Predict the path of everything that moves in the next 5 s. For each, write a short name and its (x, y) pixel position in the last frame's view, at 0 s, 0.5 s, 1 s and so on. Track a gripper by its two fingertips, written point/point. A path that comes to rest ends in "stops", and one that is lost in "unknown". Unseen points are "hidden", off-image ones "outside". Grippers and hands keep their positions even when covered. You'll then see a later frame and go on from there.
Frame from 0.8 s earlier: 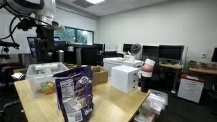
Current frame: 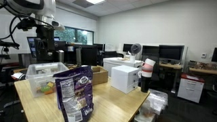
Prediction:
pile of colourful toy blocks: (47, 88) (47, 88) (47, 88) (47, 88) (47, 88) (47, 88) (47, 88) (47, 88) (47, 88) (49, 87) (51, 86)
gripper: (49, 60)/(43, 60) (49, 60)/(43, 60) (46, 65)/(38, 63) (51, 66)/(43, 64) (55, 64)/(47, 63) (54, 63)/(48, 61) (54, 62)/(48, 61) (53, 62)/(48, 60) (48, 64)/(42, 62) (44, 69)/(38, 67) (43, 70)/(39, 69)

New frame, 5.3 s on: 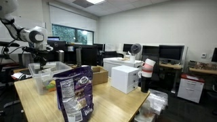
clear plastic bin: (49, 77) (54, 70) (57, 67) (59, 65) (59, 63) (60, 62) (61, 61) (62, 61) (64, 60) (64, 60) (65, 59)
pile of colourful toy blocks: (52, 86) (59, 78) (61, 72) (62, 71) (63, 69) (63, 68) (64, 68) (64, 67) (65, 67) (65, 66) (65, 65)
gripper: (42, 69)/(39, 69) (43, 64)/(41, 63) (45, 60)/(43, 59) (47, 56)/(46, 55) (48, 53)/(47, 52) (49, 50)/(48, 49) (52, 49)/(51, 47) (53, 48)/(52, 46) (54, 48)/(53, 46) (55, 47)/(54, 45) (55, 46)/(54, 44)

